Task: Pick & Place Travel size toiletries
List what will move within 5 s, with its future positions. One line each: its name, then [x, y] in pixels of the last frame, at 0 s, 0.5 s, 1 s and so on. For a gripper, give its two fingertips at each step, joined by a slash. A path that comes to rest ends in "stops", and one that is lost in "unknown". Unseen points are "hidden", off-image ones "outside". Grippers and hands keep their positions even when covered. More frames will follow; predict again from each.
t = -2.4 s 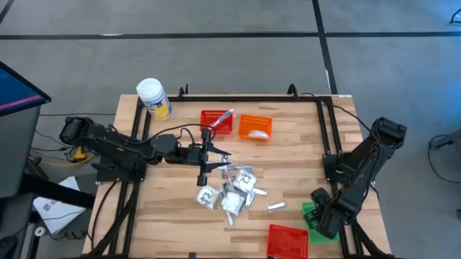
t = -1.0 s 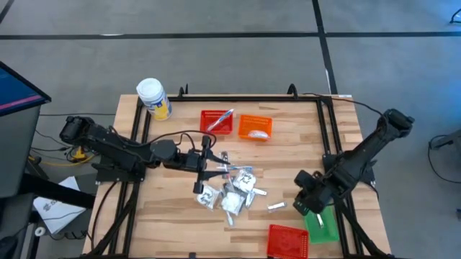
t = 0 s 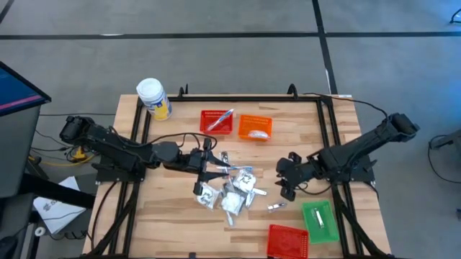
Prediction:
white square packet: [233, 202] [233, 202] [233, 202] [233, 202] [233, 202] [233, 202] [233, 202] [233, 202] [234, 207] [236, 212] [236, 212]
robot's left gripper: [230, 167]/[229, 175] [230, 169]/[229, 176] [230, 171]/[229, 177] [229, 171]/[228, 177] [225, 164]/[226, 169] [225, 153]/[225, 154] [230, 156]/[230, 156] [222, 163]/[222, 163] [220, 184]/[220, 184] [228, 183]/[228, 183] [228, 187]/[228, 187]
robot's right gripper: [275, 182]/[277, 176] [267, 174]/[267, 168] [258, 163]/[258, 157] [254, 161]/[255, 155] [247, 163]/[247, 157] [243, 162]/[244, 157] [242, 162]/[243, 156] [243, 162]/[244, 156] [243, 162]/[244, 156] [244, 171]/[244, 165] [246, 180]/[246, 176]

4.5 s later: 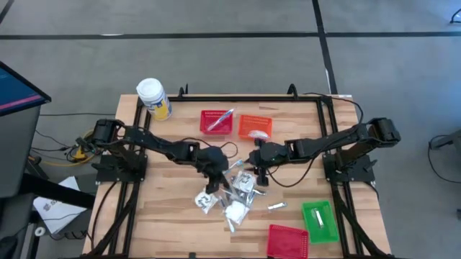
white square packet: [244, 181] [244, 181] [246, 181] [259, 169] stops
wrapped blue toothbrush: [230, 169] [230, 169] [230, 169] [228, 169] [230, 169] [229, 182] [228, 194] stops
wrapped pink toothbrush: [226, 191] [226, 191] [224, 191] [214, 188] [208, 178] [205, 185] [202, 189] stops
robot's left gripper: [228, 183]/[228, 183] [228, 187]/[228, 187] [223, 188]/[223, 188] [214, 185]/[214, 185] [224, 169]/[224, 169] [228, 167]/[228, 167] [223, 195]/[223, 195] [225, 162]/[225, 162] [219, 157]/[219, 157] [230, 170]/[230, 170] [222, 184]/[222, 184]
robot's right gripper: [244, 171]/[244, 165] [246, 180]/[246, 176] [249, 179]/[249, 179] [263, 168]/[263, 168] [249, 167]/[249, 167] [247, 166]/[247, 166] stops

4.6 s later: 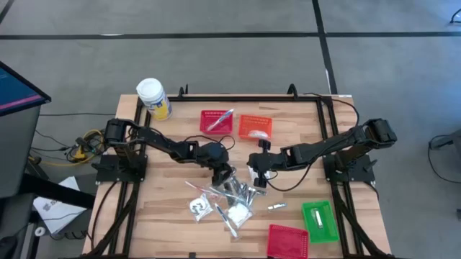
wrapped dark comb: [225, 175] [222, 171] [219, 168] [217, 165] [217, 165] [217, 165] [217, 165] [217, 165] [217, 165] [218, 166] [222, 169]
robot's left gripper: [231, 169]/[231, 169] [221, 183]/[221, 183] [214, 172]/[215, 172] [210, 166]/[210, 166] [215, 159]/[215, 159] [221, 162]/[221, 162] [222, 162]/[222, 162] [225, 162]/[225, 162] [224, 160]/[224, 160] [222, 162]/[222, 162] [230, 169]/[230, 169]
robot's right gripper: [248, 163]/[248, 163] [248, 163]/[248, 163] [247, 163]/[247, 163] [239, 164]/[239, 164] [235, 164]/[235, 164] [235, 167]/[235, 167] [235, 167]/[235, 167] [235, 171]/[235, 170] [232, 171]/[232, 171] [246, 161]/[246, 161] [244, 161]/[244, 161]

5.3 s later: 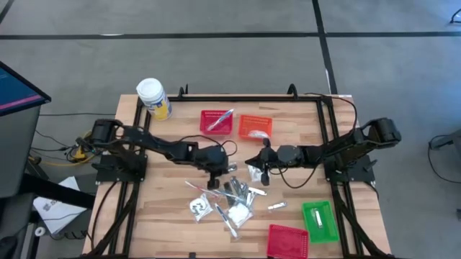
wrapped dark comb: [223, 169] [223, 169] [227, 168] [233, 166] stops
robot's left gripper: [227, 174]/[227, 174] [211, 175]/[211, 175] [213, 170]/[213, 170] [218, 164]/[218, 164] [219, 165]/[219, 165] [221, 165]/[221, 165] [222, 168]/[222, 168] stops
robot's right gripper: [245, 162]/[245, 162] [244, 164]/[245, 159] [243, 166]/[245, 156] [244, 164]/[246, 155] [244, 161]/[245, 152] [238, 168]/[238, 158] [238, 168]/[240, 154] [238, 169]/[239, 154] [239, 169]/[241, 155] stops

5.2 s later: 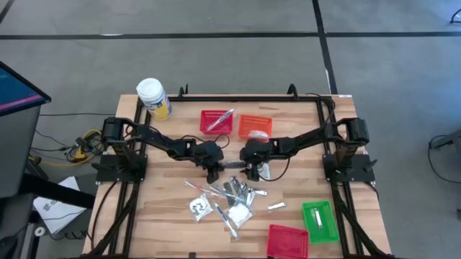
wrapped dark comb: [233, 165] [233, 165] [233, 165] [237, 168] [248, 181] [260, 196] [268, 212] [281, 232] [282, 245] stops
robot's left gripper: [221, 170]/[221, 170] [221, 170]/[221, 170] [221, 169]/[221, 169] [221, 167]/[221, 167] [215, 161]/[215, 161] [213, 150]/[213, 150] [214, 139]/[214, 139] stops
robot's right gripper: [240, 172]/[241, 158] [238, 175]/[238, 162] [238, 173]/[238, 166] [239, 170]/[239, 169] [244, 172]/[244, 172] [261, 195]/[261, 195] [272, 213]/[272, 212] [287, 236]/[287, 236] [288, 249]/[288, 248] [291, 247]/[291, 245] [292, 240]/[293, 235]

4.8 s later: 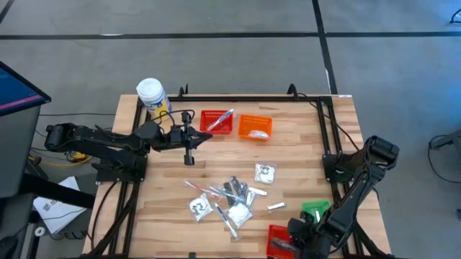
wrapped blue toothbrush: [228, 194] [228, 194] [228, 194] [228, 194] [228, 194] [228, 194] [228, 194] [228, 194] [227, 191] [226, 186] [225, 184]
wrapped dark comb: [237, 189] [237, 189] [237, 189] [237, 189] [237, 189] [237, 189] [237, 189] [237, 189] [238, 187] [239, 182] [239, 179]
robot's left gripper: [213, 136]/[213, 136] [219, 139]/[219, 139] [224, 148]/[224, 148] [222, 166]/[222, 166] [232, 185]/[232, 185] [235, 183]/[235, 183] [234, 181]/[234, 181] [236, 183]/[236, 183] [236, 176]/[236, 176] [233, 165]/[233, 165] [235, 169]/[235, 169]
robot's right gripper: [291, 244]/[292, 240] [290, 234]/[290, 228] [284, 221]/[284, 215] [277, 210]/[277, 204] [263, 180]/[263, 175] [255, 165]/[256, 161] [253, 161]/[254, 157] stops

